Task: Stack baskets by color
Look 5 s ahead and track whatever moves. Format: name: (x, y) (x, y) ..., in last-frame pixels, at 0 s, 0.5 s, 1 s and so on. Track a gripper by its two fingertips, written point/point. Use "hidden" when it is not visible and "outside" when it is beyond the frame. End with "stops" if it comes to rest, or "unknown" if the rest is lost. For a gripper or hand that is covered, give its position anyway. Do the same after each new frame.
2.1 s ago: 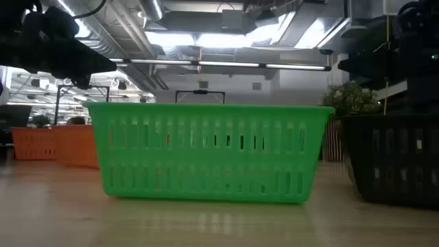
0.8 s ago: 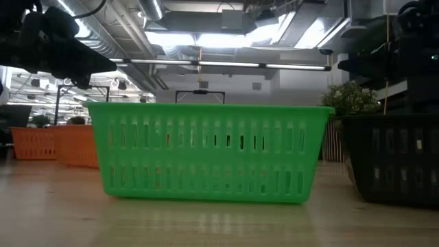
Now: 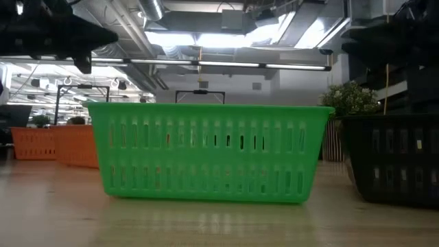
robot's left gripper: (117, 34)/(117, 33) (118, 33)/(117, 32) (119, 36)/(118, 35) (119, 45)/(119, 45) (119, 49)/(119, 49) (118, 59)/(118, 59) (118, 65)/(117, 64) stops
robot's right gripper: (349, 39)/(342, 50) outside (333, 6)/(325, 23) (302, 42)/(297, 56) (226, 69)/(226, 75) (178, 130)/(182, 129) (180, 149)/(183, 146) (180, 95)/(180, 94) (234, 64)/(234, 64) (246, 120)/(246, 120) (242, 122)/(241, 121)

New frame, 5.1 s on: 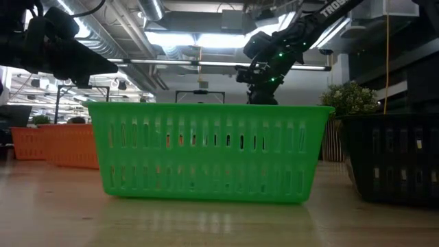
green plastic basket: (209, 152) (209, 152) (209, 152) (209, 152) (209, 152) (209, 152) (209, 152) (201, 123) (215, 98) (234, 93) (237, 113)
robot's right gripper: (242, 122)/(242, 121) (243, 123)/(243, 121) (244, 122)/(244, 120) (238, 120)/(238, 118) (218, 75)/(215, 78) (217, 100)/(213, 104) (218, 137)/(214, 139) (199, 118)/(199, 118) (220, 33)/(220, 33) (239, 95)/(239, 95) (237, 108)/(237, 108)

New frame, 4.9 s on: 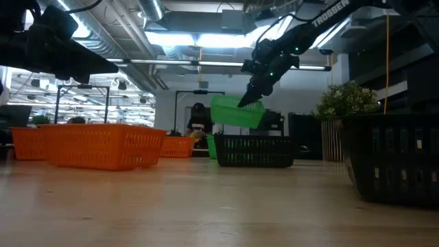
green plastic basket: (237, 113) (235, 113) (234, 126) (233, 132) (233, 134) (234, 138) (234, 142) stops
robot's left gripper: (118, 68)/(118, 68) (118, 69)/(118, 68) (118, 68)/(118, 68) (118, 68)/(118, 68) (118, 69)/(118, 68) (118, 69)/(118, 68) (118, 68)/(118, 68) (118, 68)/(117, 68) (118, 68)/(117, 68) (120, 66)/(119, 66) (109, 82)/(109, 82)
robot's right gripper: (238, 108)/(238, 108) (235, 107)/(235, 106) (233, 118)/(233, 118) (231, 116)/(232, 116) (231, 113)/(233, 109) (226, 122)/(228, 116) (225, 123)/(228, 117) (228, 118)/(231, 113) (255, 110)/(256, 113) (272, 121)/(271, 122) (273, 120)/(275, 117)

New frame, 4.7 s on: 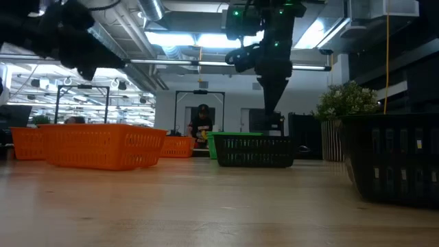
orange plastic basket: (48, 143) (48, 143) (70, 129) (92, 115) (144, 87) (164, 112) (166, 128) (166, 134) (165, 139) (165, 145) (165, 145)
robot's left gripper: (126, 64)/(126, 64) (70, 105)/(70, 105) (78, 128)/(78, 128) (73, 144)/(73, 144) (166, 74)/(166, 74) (171, 116)/(171, 116) (171, 127)/(171, 127) (171, 126)/(170, 127) (166, 104)/(166, 103) (128, 98)/(126, 93) (134, 111)/(131, 108)
robot's right gripper: (267, 119)/(268, 118) (282, 120)/(283, 117) (287, 119)/(287, 117) (288, 119)/(287, 116) (292, 119)/(290, 116) (342, 121)/(338, 116) (354, 108)/(353, 105) (360, 105)/(360, 102) (363, 105)/(363, 101) (390, 110)/(388, 106) (401, 119)/(402, 116)

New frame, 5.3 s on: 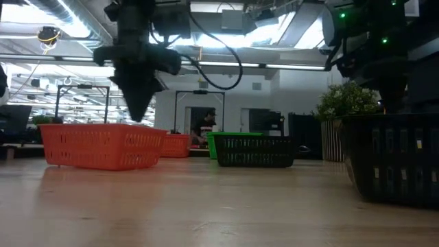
orange plastic basket: (103, 146) (103, 146) (100, 147) (141, 93) (174, 93) (168, 117) (165, 127) (165, 130) (165, 130) (163, 142) (163, 142)
robot's left gripper: (141, 120)/(137, 118) (139, 143)/(132, 142) (129, 154)/(128, 154) (177, 82)/(177, 82) (179, 93)/(179, 93) (174, 121)/(174, 121) (173, 121)/(172, 122) (176, 107)/(175, 109) (178, 106)/(178, 109) (175, 118)/(174, 121) (167, 94)/(166, 97)
robot's right gripper: (392, 120)/(394, 117) (391, 120)/(393, 117) (389, 120)/(391, 118) (383, 120)/(385, 118) (380, 121)/(383, 119) (380, 121)/(382, 119) (377, 121)/(380, 119) (377, 121)/(379, 119) (374, 121)/(376, 119) (373, 121)/(375, 119) (363, 120)/(366, 119)

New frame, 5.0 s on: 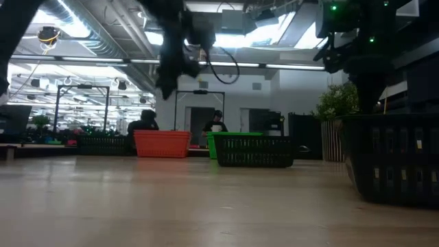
black plastic basket: (254, 151) (254, 151) (156, 148) (119, 147) stops
black plastic basket: (410, 161) (410, 161) (410, 161) (410, 161) (380, 159) (304, 155) (228, 152) (182, 150) stops
robot's left gripper: (167, 94)/(166, 97) (147, 68)/(147, 67) (148, 58)/(149, 58) (154, 57)/(155, 57) (160, 56)/(161, 57) (160, 56)/(161, 57) (149, 60)/(149, 60) (151, 62)/(151, 62) (151, 62)/(152, 62) (145, 85)/(146, 86) (129, 113)/(126, 113)
robot's right gripper: (363, 120)/(366, 119) (330, 144)/(334, 143) (297, 127)/(299, 127) outside outside (305, 126)/(309, 123) (331, 107)/(331, 102) (318, 68)/(315, 78) (333, 52)/(324, 62) (337, 76)/(331, 85) (343, 82)/(336, 90)

